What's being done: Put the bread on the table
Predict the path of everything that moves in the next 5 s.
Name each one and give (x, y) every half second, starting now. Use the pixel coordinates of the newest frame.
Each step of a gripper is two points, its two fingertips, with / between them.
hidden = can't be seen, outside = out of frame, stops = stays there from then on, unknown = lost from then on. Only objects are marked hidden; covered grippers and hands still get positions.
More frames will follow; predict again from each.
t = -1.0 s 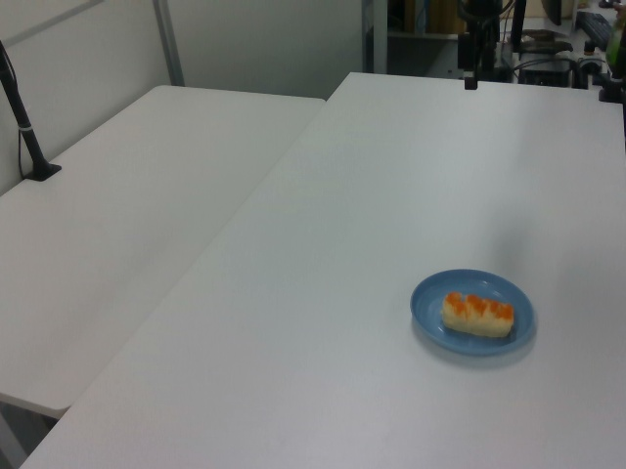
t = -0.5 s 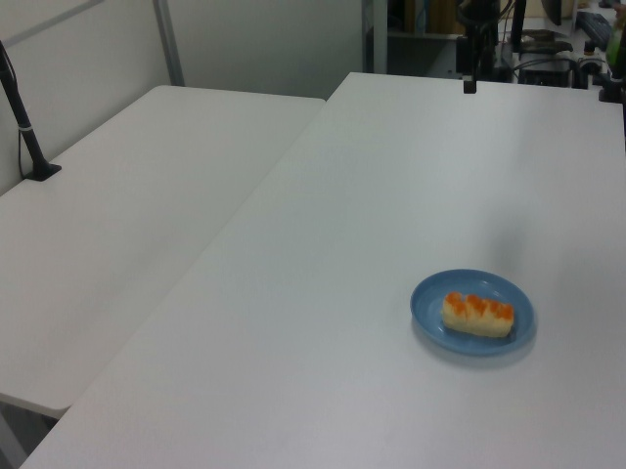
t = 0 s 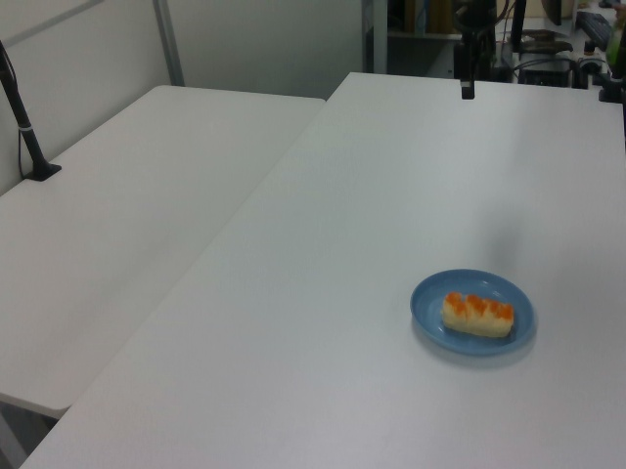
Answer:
yellow bread with orange topping: (477, 316) (477, 316) (477, 316) (477, 316) (477, 316) (478, 316) (482, 302) (487, 261) (490, 210) (489, 207) (488, 217)
gripper: (486, 81)/(470, 99) (484, 82)/(469, 100) (474, 120)/(464, 144) (470, 206)/(460, 238) (468, 264)/(456, 299) (475, 291)/(468, 323) (478, 304)/(475, 322) (481, 236)/(480, 253) (488, 187)/(487, 201) (490, 198)/(490, 215) (488, 192)/(487, 218)

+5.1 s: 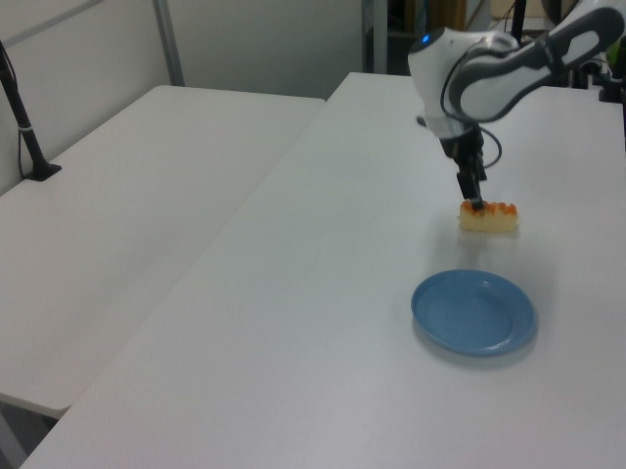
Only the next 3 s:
gripper: (483, 182)/(481, 208) (473, 97)/(461, 119) (480, 80)/(466, 101) (482, 73)/(467, 93) stops

